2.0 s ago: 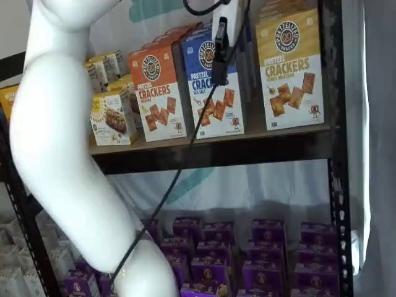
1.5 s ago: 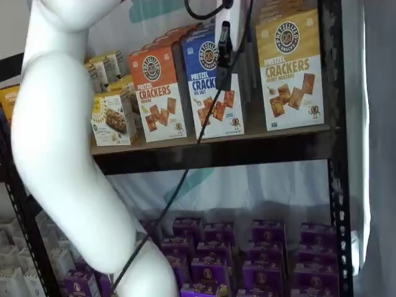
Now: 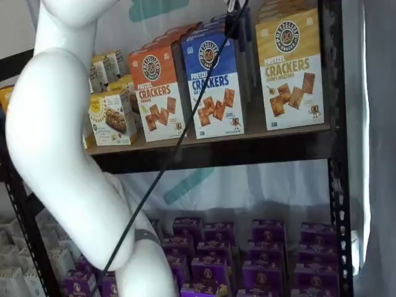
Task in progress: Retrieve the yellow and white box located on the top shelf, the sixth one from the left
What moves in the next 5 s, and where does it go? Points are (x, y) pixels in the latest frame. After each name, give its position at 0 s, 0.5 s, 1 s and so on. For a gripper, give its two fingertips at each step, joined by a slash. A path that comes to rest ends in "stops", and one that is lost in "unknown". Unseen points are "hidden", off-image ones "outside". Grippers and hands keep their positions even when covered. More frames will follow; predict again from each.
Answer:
gripper: (232, 35)/(242, 3) (246, 33)/(253, 1) (252, 35)/(259, 4) (257, 36)/(262, 6) (262, 39)/(266, 11) (263, 38)/(266, 11) (266, 38)/(268, 14) (268, 39)/(270, 15) (270, 37)/(271, 14) (272, 40)/(272, 17) (272, 43)/(273, 22)

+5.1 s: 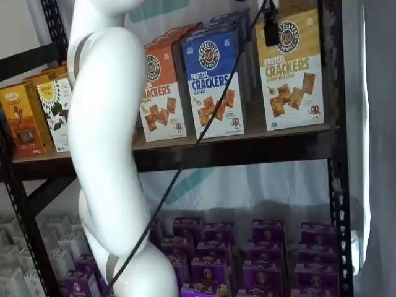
yellow and white pretzel cracker box: (291, 71) (291, 71) (291, 71) (291, 71) (290, 72) (290, 72) (290, 73) (289, 73) (286, 74) (277, 81) (265, 93)
gripper: (273, 43)/(273, 22) (274, 42)/(275, 23) (275, 44)/(275, 26) (275, 44)/(275, 28) (275, 43)/(275, 28) (274, 39)/(274, 26) (273, 39)/(274, 26) (272, 38)/(273, 25) (270, 39)/(271, 26) (261, 45)/(263, 31) (247, 53)/(251, 39)

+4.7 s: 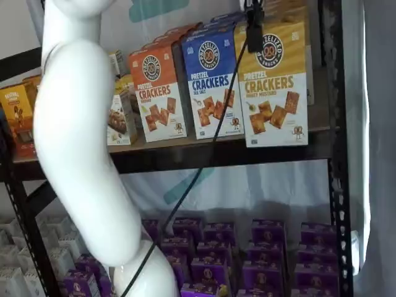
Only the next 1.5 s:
yellow and white pretzel cracker box: (273, 85) (260, 98) (241, 121) (222, 138)
gripper: (255, 47)/(258, 33) (240, 61)/(244, 47) (220, 86)/(226, 72) (201, 103)/(209, 89)

